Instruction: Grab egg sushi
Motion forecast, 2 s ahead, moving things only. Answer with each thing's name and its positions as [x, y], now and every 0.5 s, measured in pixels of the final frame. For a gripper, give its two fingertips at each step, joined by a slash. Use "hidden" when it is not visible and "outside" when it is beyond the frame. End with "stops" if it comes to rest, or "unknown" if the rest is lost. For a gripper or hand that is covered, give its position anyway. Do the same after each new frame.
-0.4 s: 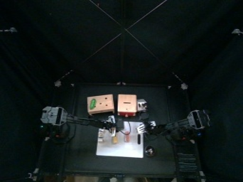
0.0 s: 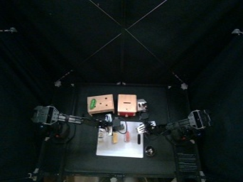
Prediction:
robot's left gripper: [119, 123]/[119, 131] [116, 131]/[116, 140] [114, 134]/[117, 140] [114, 133]/[119, 139] [114, 135]/[120, 140]

